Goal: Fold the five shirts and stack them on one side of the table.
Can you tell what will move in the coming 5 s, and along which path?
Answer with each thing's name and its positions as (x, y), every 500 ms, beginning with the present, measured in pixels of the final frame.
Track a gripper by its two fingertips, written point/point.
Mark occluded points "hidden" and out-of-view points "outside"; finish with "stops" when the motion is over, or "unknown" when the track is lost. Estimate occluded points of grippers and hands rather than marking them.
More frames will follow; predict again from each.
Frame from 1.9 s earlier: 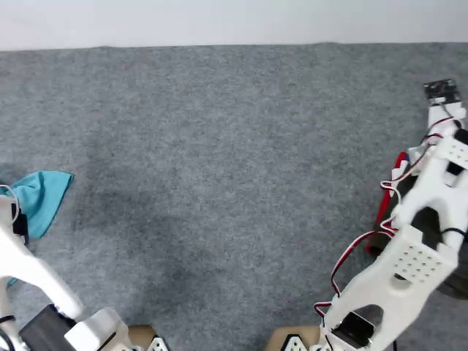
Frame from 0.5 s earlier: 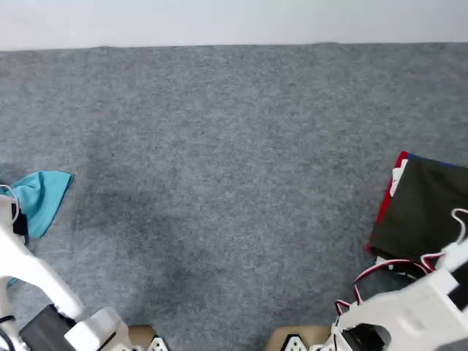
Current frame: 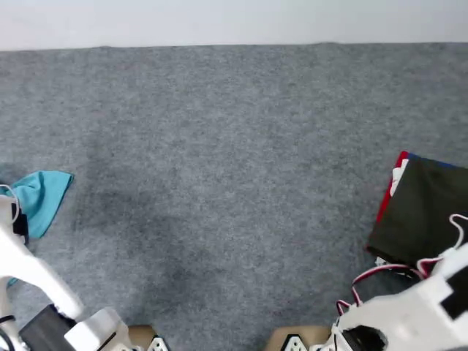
teal T-shirt: (28, 214) (28, 214) (28, 214) (28, 214) (21, 208) (18, 206) (31, 201) (67, 223) (105, 254) stops
dark olive shirt: (429, 227) (429, 227) (429, 227) (429, 227) (420, 227) (415, 227) stops
left gripper: outside outside outside outside outside outside (4, 152)/(10, 152) (7, 188)/(13, 188) (10, 240)/(15, 240) (12, 247)/(18, 247) (16, 250)/(22, 250)
right gripper: outside outside outside (450, 238)/(461, 241) (448, 238)/(458, 241) (448, 238)/(458, 241) (436, 233)/(447, 235) (375, 220)/(388, 219) (287, 203)/(302, 195) (209, 188)/(223, 178) (146, 180)/(158, 170)

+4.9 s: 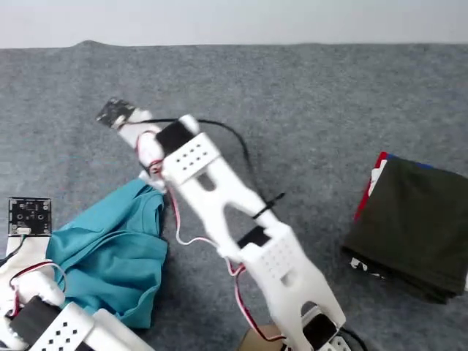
teal T-shirt: (104, 254) (104, 254) (104, 245) (107, 196) (129, 145) (167, 130) (206, 140) (234, 154) (219, 188) (203, 222) (187, 249)
left gripper: (16, 250)/(22, 250) (17, 251)/(23, 251) (15, 241)/(21, 241) (4, 186)/(8, 187) (0, 137)/(2, 137) (0, 126)/(3, 125) (0, 137)/(4, 136) (4, 146)/(9, 146) (23, 150)/(28, 150) (42, 155)/(47, 155) (49, 170)/(54, 170)
right gripper: (146, 178)/(159, 168) (144, 187)/(153, 180) (149, 177)/(155, 173) (185, 97)/(190, 93) (231, 47)/(236, 43) (302, 30)/(308, 28) (384, 22)/(392, 21) (441, 22)/(450, 22) (393, 54)/(406, 49) (345, 85)/(362, 77) (290, 116)/(308, 106)

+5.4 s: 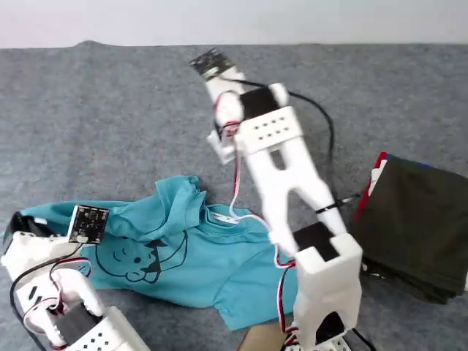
teal T-shirt: (174, 252) (174, 252) (174, 252) (174, 249) (174, 235) (174, 241) (174, 241) (176, 233) (188, 206) (201, 195) (205, 194)
left gripper: (15, 214)/(20, 214) (18, 219)/(23, 218) (18, 219)/(23, 218) (18, 219)/(23, 218) (6, 195)/(10, 193) (10, 195)/(15, 194) (13, 199)/(17, 198) (12, 191)/(16, 191) (14, 160)/(18, 159) (40, 153)/(45, 153) (56, 166)/(60, 165)
right gripper: (221, 142)/(235, 133) (154, 187)/(167, 178) (161, 199)/(168, 193) (174, 177)/(179, 173) (178, 137)/(184, 134) (192, 170)/(203, 162) (193, 169)/(198, 165) (201, 134)/(206, 130) (246, 64)/(251, 61) (288, 50)/(294, 47) (294, 50)/(299, 48)

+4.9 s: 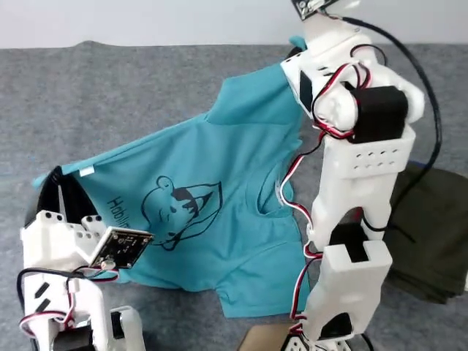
teal T-shirt: (205, 195) (205, 193) (207, 185) (210, 167) (209, 154) (209, 156) (210, 164) (212, 173) (214, 182) (216, 195) (215, 203)
left gripper: (56, 167)/(61, 167) (53, 159)/(58, 159) (66, 144)/(72, 144) (87, 121)/(93, 121) (88, 100)/(93, 100) (86, 111)/(91, 110) (86, 128)/(90, 125) (89, 140)/(94, 137) (92, 152)/(97, 149) (94, 178)/(98, 176) (94, 195)/(97, 192)
right gripper: (294, 50)/(299, 48) (292, 51)/(298, 49) (296, 47)/(301, 44) (297, 25)/(303, 23) (295, 23)/(300, 20) (293, 40)/(298, 37) (294, 57)/(299, 55) (297, 73)/(302, 70) (300, 89)/(305, 86) (305, 102)/(310, 99) (309, 155)/(314, 152)

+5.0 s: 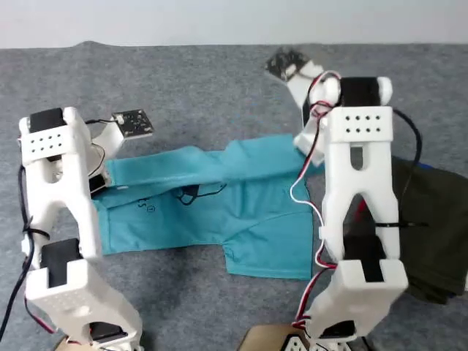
left gripper: (94, 195)/(97, 192) (102, 214)/(106, 211) (109, 225)/(114, 223) (105, 228)/(116, 225) (101, 219)/(113, 214) (109, 219)/(121, 214) (102, 232)/(112, 229) (104, 221)/(114, 217) (111, 231)/(122, 227) (120, 248)/(131, 245) (120, 253)/(131, 250)
right gripper: (309, 155)/(314, 152) (307, 200)/(312, 197) (307, 214)/(312, 211) (298, 231)/(306, 227) (290, 204)/(301, 198) (279, 175)/(293, 167) (290, 162)/(302, 156) (274, 147)/(287, 140) (292, 149)/(306, 144) (322, 156)/(336, 153) (335, 159)/(350, 156)

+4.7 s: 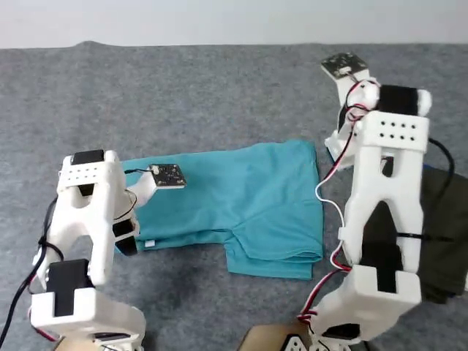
left gripper: (124, 254)/(135, 252) (117, 251)/(129, 249) (111, 248)/(123, 246) (109, 244)/(122, 241) (107, 243)/(118, 240) (102, 249)/(111, 246) (98, 250)/(108, 246) (94, 245)/(105, 242) (142, 249)/(153, 245) (203, 255)/(214, 250) (263, 260)/(275, 256)
right gripper: (333, 159)/(348, 156) (336, 159)/(351, 156) (338, 158)/(353, 155) (339, 158)/(354, 155) (339, 158)/(354, 155) (339, 158)/(354, 155) (341, 158)/(355, 155) (343, 158)/(358, 155) (372, 171)/(386, 170) (408, 187)/(420, 189) (443, 203)/(455, 208)

